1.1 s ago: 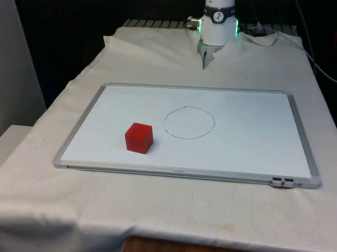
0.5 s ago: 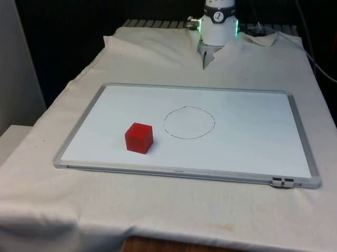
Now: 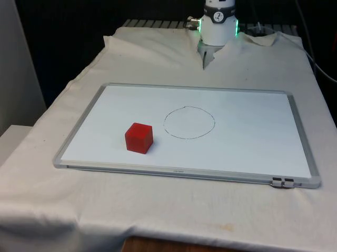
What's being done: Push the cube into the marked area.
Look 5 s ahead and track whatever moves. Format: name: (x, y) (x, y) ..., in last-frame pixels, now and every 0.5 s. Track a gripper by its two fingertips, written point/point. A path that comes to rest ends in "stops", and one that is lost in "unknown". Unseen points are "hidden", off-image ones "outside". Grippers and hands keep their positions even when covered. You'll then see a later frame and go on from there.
red cube: (139, 138) (139, 138) (139, 138) (139, 138) (139, 138) (139, 138) (139, 138) (140, 138) (142, 137) (146, 135) (153, 130)
black gripper: outside (215, 13)/(219, 13) (203, 39)/(207, 39) (186, 66)/(189, 67) (164, 94)/(168, 95) (148, 113)/(152, 113) (137, 126)/(141, 127) (129, 136)/(133, 137) (124, 138)/(127, 139) (124, 138)/(127, 139) (134, 133)/(137, 135)

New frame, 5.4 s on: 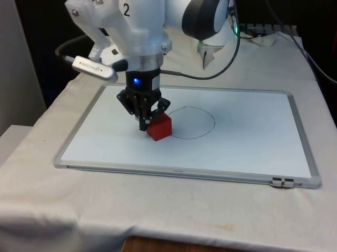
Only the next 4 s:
red cube: (158, 126) (166, 126) (174, 125) (183, 124) (194, 121) (201, 117) stops
black gripper: (141, 130)/(144, 131) (150, 131)/(154, 131) (159, 132)/(163, 132) (169, 130)/(173, 130) (181, 125)/(185, 125) (187, 118)/(190, 117) (182, 109)/(185, 108) (180, 103)/(183, 103) (178, 98)/(181, 97)

